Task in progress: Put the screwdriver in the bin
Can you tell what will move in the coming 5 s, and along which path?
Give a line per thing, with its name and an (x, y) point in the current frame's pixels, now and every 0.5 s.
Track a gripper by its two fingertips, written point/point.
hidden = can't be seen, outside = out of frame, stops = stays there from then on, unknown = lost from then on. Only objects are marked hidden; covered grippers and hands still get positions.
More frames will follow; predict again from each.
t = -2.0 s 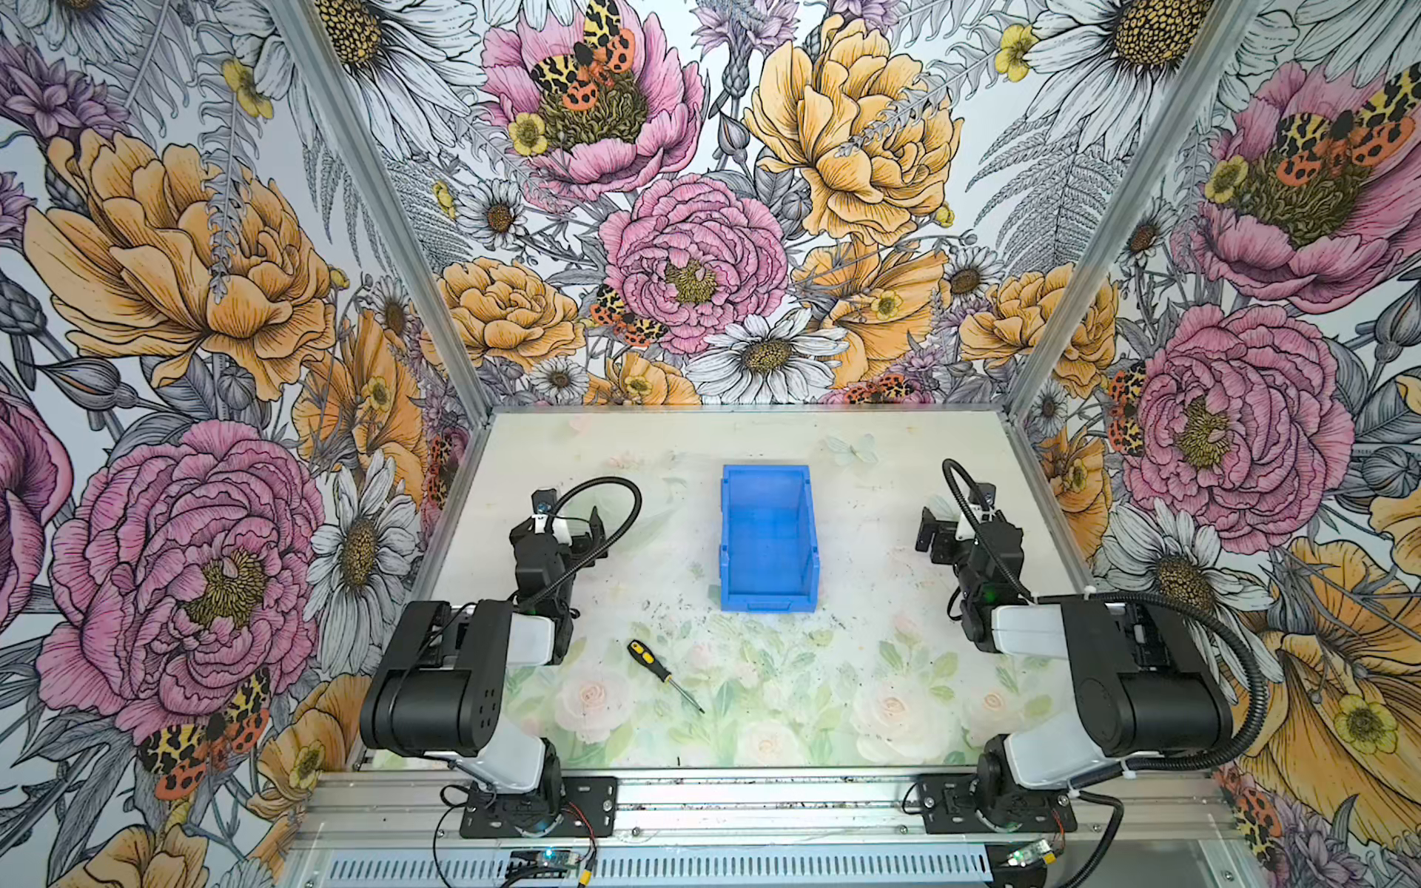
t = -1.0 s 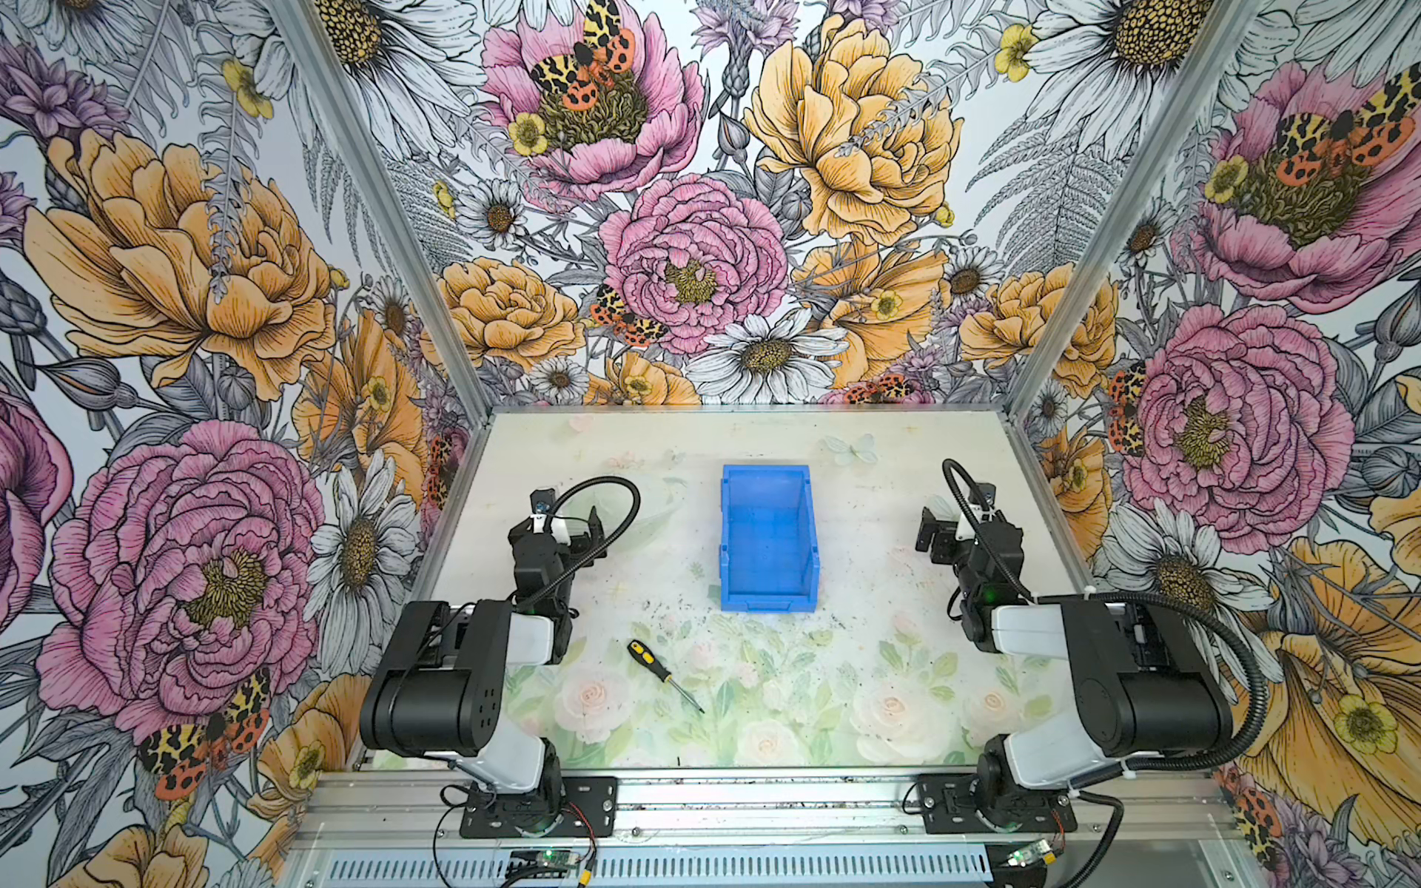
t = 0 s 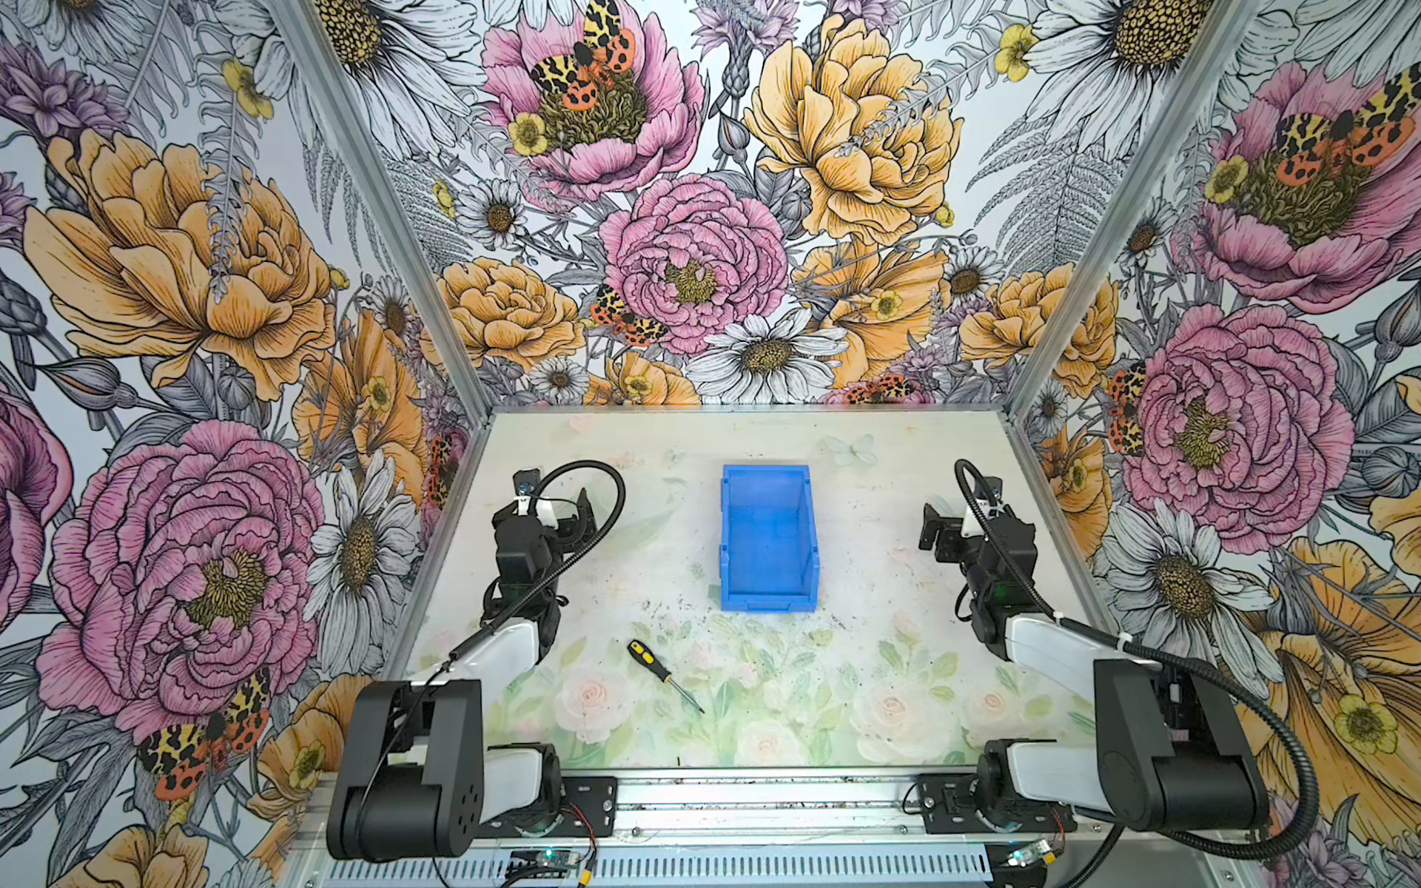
black and yellow screwdriver: (662, 673) (662, 673) (662, 673) (662, 673) (662, 673) (662, 673) (662, 673) (662, 673) (659, 680) (660, 681) (699, 597)
left gripper: (528, 502)/(584, 497) (515, 501)/(564, 497) (550, 545)/(595, 536) (586, 608)/(635, 588) (611, 659)/(664, 628) (618, 682)/(671, 650) (625, 686)/(671, 658) (633, 684)/(665, 663) (640, 682)/(662, 668) (644, 679)/(664, 668) (687, 594)/(708, 586)
right gripper: (924, 544)/(928, 508) (902, 541)/(898, 503) (869, 568)/(843, 528) (837, 624)/(786, 588) (837, 655)/(779, 626) (835, 677)/(776, 656) (835, 682)/(775, 660) (837, 680)/(777, 658) (839, 678)/(779, 653) (839, 666)/(786, 633) (842, 637)/(796, 601)

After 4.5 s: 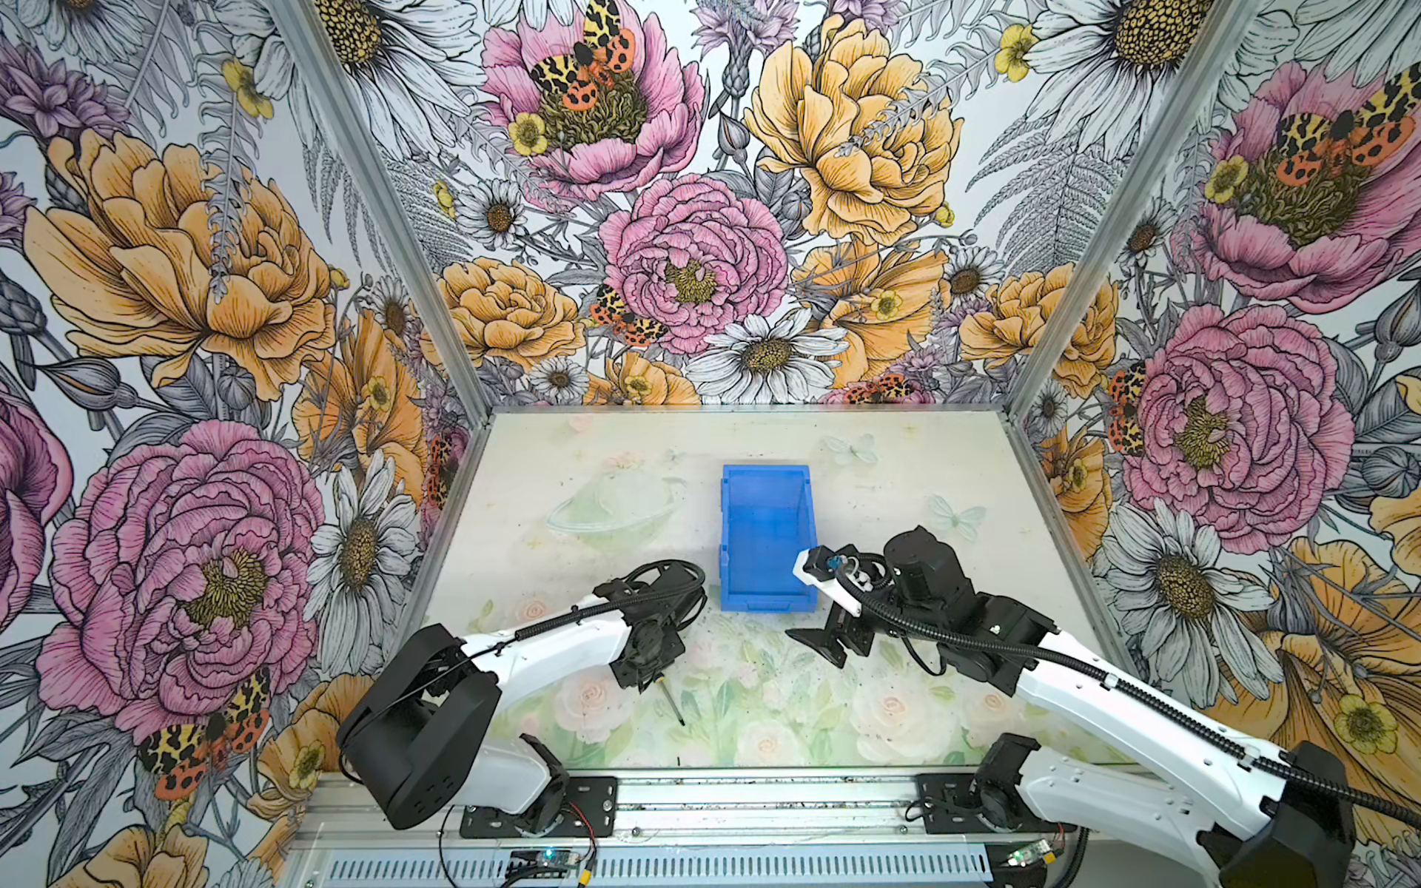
black and yellow screwdriver: (659, 682) (699, 597) (747, 539) (774, 530) (773, 541) stops
left gripper: (644, 679)/(664, 668) (687, 594)/(708, 586) (734, 533)/(758, 529) (762, 522)/(785, 521) (762, 531)/(784, 531) (757, 536)/(779, 536) (755, 538)/(778, 538) (751, 539)/(781, 539) (747, 536)/(790, 536) (750, 520)/(800, 518) (720, 526)/(773, 522)
right gripper: (839, 666)/(786, 633) (842, 637)/(795, 601) (852, 606)/(811, 567) (860, 593)/(823, 550) (861, 594)/(826, 551) (862, 595)/(827, 553) (863, 597)/(829, 554) (864, 597)/(831, 555) (867, 597)/(835, 555) (870, 597)/(839, 553) (869, 588)/(846, 544)

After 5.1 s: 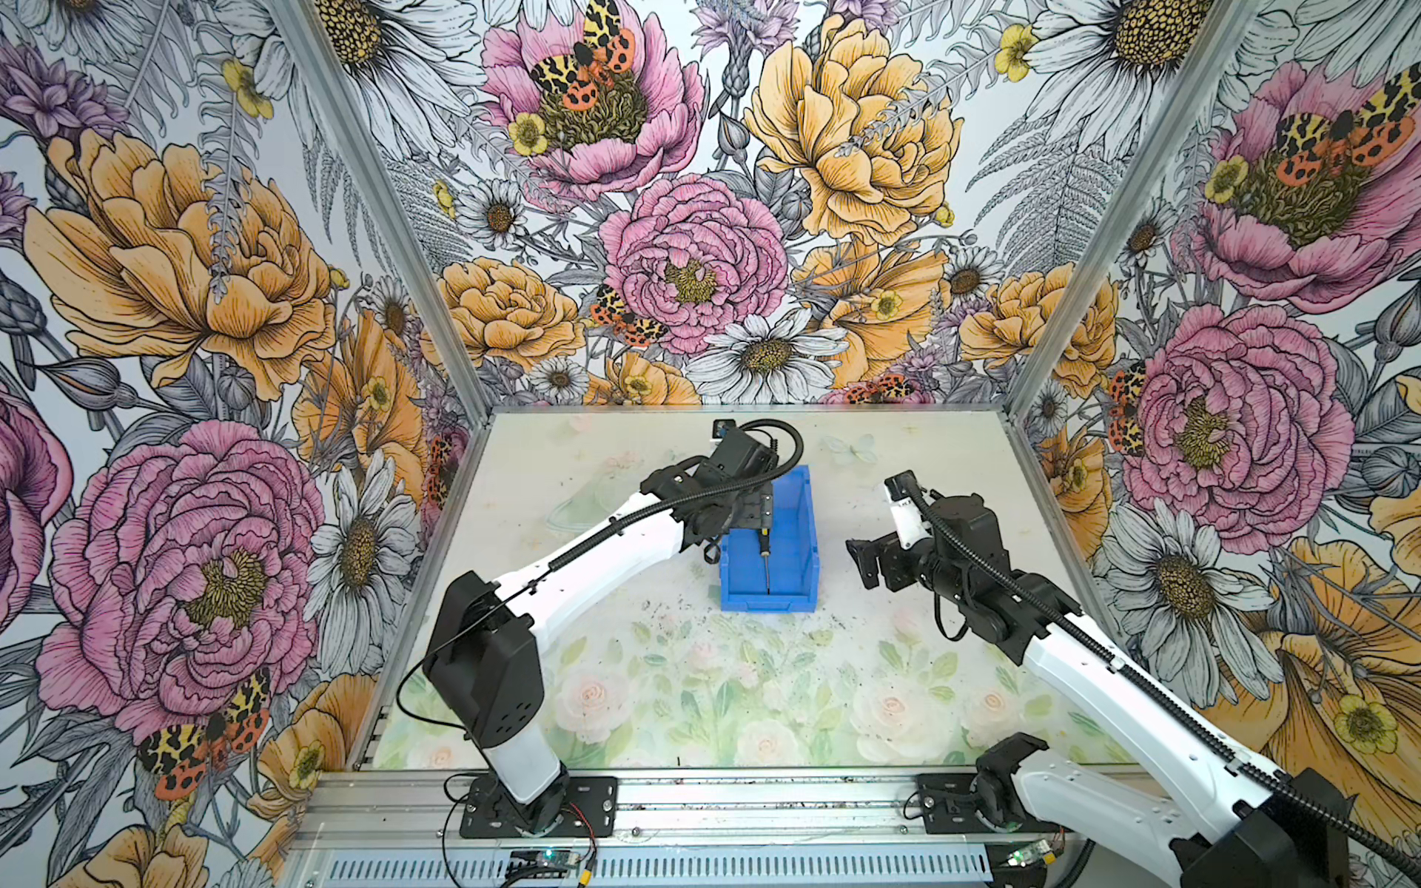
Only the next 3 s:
left gripper: (713, 528)/(766, 524) (655, 551)/(704, 546) (553, 541)/(604, 537) (515, 533)/(573, 528) (509, 539)/(566, 532) (521, 524)/(577, 519) (531, 513)/(586, 508)
right gripper: (868, 586)/(848, 542) (879, 579)/(870, 535) (922, 581)/(928, 542) (932, 577)/(939, 543) (919, 550)/(928, 515) stops

